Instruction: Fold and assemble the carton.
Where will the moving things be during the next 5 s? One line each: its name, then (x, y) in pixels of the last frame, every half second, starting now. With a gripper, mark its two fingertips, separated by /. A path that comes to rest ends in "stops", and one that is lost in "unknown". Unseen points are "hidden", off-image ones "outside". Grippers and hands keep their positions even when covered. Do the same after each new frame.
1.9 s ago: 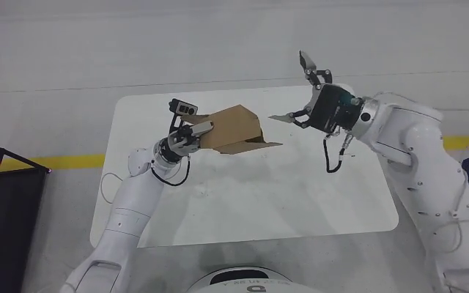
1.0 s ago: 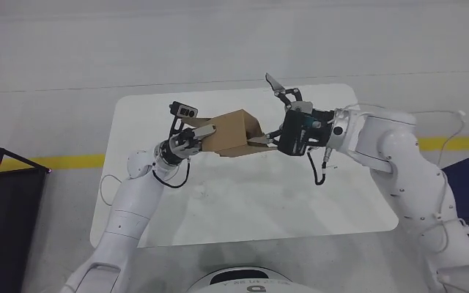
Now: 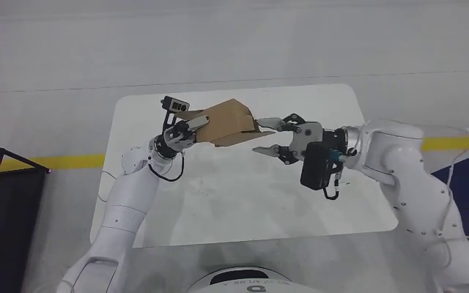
brown cardboard carton: (226, 123) (226, 123) (223, 120) (222, 120) (222, 121) (223, 120) (224, 119) (225, 123) (226, 128) (228, 130) (230, 137)
robot's left gripper: (211, 118)/(211, 118) (211, 118)/(211, 117) (207, 116)/(207, 116) (206, 115)/(205, 115) (206, 116)/(206, 116) (207, 118)/(206, 118) (209, 120)/(209, 120) (212, 124)/(211, 123) (213, 125)/(212, 125) (215, 127)/(215, 127) (218, 128)/(218, 127)
robot's right gripper: (252, 152)/(258, 116) (242, 146)/(244, 119) (246, 135)/(249, 108) (246, 140)/(249, 115) (238, 143)/(239, 120) (242, 129)/(244, 113) (249, 128)/(250, 113) (252, 121)/(253, 116) (248, 133)/(251, 101) (244, 127)/(247, 96) (241, 137)/(244, 85)

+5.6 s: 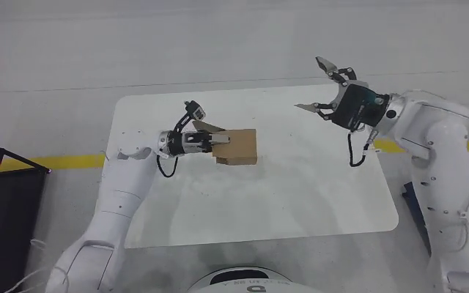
brown cardboard carton: (233, 146) (225, 146) (239, 153) (246, 155) (246, 155) (242, 149) stops
robot's left gripper: (232, 140)/(231, 139) (233, 146)/(234, 146) (230, 143)/(258, 143) (243, 132)/(260, 116) (215, 137)/(217, 127) (223, 147)/(221, 135) (227, 144)/(214, 128) (235, 150)/(223, 132) (215, 136)/(195, 122) (220, 149)/(207, 133) (228, 152)/(214, 135)
robot's right gripper: (294, 109)/(318, 56) (339, 115)/(376, 73) (296, 152)/(310, 119) (279, 160)/(291, 125) (263, 170)/(279, 131) (254, 148)/(271, 120) (260, 138)/(282, 111) (255, 153)/(266, 140) (251, 154)/(263, 141) (245, 152)/(257, 140) (243, 154)/(256, 141)

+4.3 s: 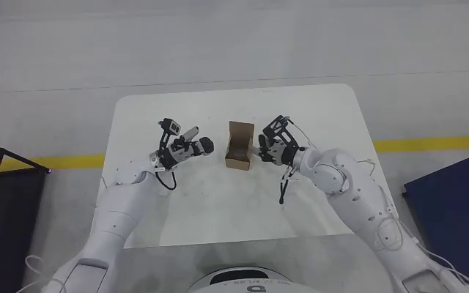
robot's left gripper: (213, 144)/(197, 128) (225, 151)/(212, 134) (230, 153)/(215, 136) (217, 138)/(196, 123) (199, 135)/(175, 121) (196, 139)/(172, 127) (208, 154)/(208, 145) (213, 145)/(221, 139) (211, 145)/(230, 143) (220, 142)/(233, 143) (229, 144)/(238, 145)
robot's right gripper: (247, 150)/(259, 139) (242, 155)/(255, 142) (242, 157)/(255, 143) (245, 151)/(246, 150) (249, 147)/(249, 147) (244, 142)/(264, 128) (248, 153)/(258, 143) (248, 160)/(266, 135) (251, 165)/(262, 135) (243, 164)/(252, 135) (240, 169)/(247, 138)

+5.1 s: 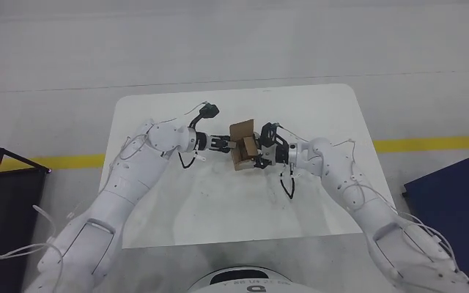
brown cardboard carton: (244, 146) (245, 144) (243, 151) (243, 154) (243, 157) (244, 154) (244, 154) (241, 157) (239, 159) stops
robot's left gripper: (233, 145)/(236, 145) (236, 144)/(238, 145) (218, 145)/(241, 147) (220, 154)/(240, 157) (237, 157)/(239, 158) (228, 151)/(240, 154) (208, 148)/(234, 152) (204, 156)/(230, 158) (200, 149)/(224, 147) (214, 154)/(238, 155) (216, 155)/(241, 156)
robot's right gripper: (240, 169)/(248, 138) (241, 170)/(248, 137) (245, 176)/(252, 143) (244, 181)/(250, 148) (245, 187)/(250, 153) (245, 173)/(254, 139) (242, 164)/(250, 125) (240, 187)/(242, 146) (241, 186)/(243, 147) (237, 179)/(239, 153) (238, 171)/(242, 150)

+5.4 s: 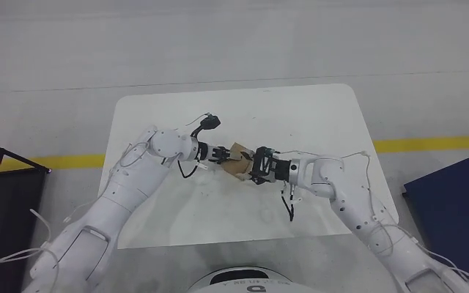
brown cardboard carton: (237, 160) (238, 160) (238, 159) (239, 157) (239, 156) (240, 154) (245, 154) (246, 153) (247, 151) (247, 150) (247, 146)
robot's left gripper: (222, 156)/(242, 157) (226, 155)/(243, 156) (228, 155)/(243, 156) (230, 155)/(242, 155) (230, 151)/(244, 151) (225, 149)/(242, 143) (218, 144)/(230, 135) (213, 147)/(225, 137) stops
robot's right gripper: (236, 179)/(242, 151) (238, 179)/(250, 142) (239, 175)/(252, 142) (239, 166)/(249, 141) (237, 165)/(247, 139) (240, 166)/(252, 135) (240, 167)/(256, 130) (238, 164)/(250, 135) (241, 154)/(253, 130) (240, 161)/(253, 130) (243, 154)/(254, 127)

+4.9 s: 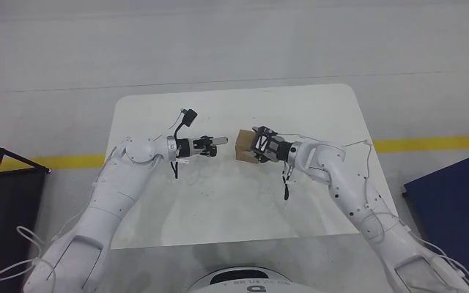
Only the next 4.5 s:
robot's left gripper: (216, 148)/(228, 140) (216, 147)/(227, 139) (216, 145)/(226, 135) (218, 145)/(225, 135) (226, 148)/(231, 137) (227, 148)/(232, 136) (225, 131)/(217, 118) (232, 130)/(223, 116) stops
robot's right gripper: (243, 156)/(255, 128) (245, 142)/(250, 129) (245, 134)/(246, 134) (244, 147)/(248, 132) (242, 153)/(246, 138) (243, 154)/(247, 140) (243, 153)/(247, 140) (240, 153)/(245, 137) (237, 150)/(245, 130) (238, 152)/(244, 135)

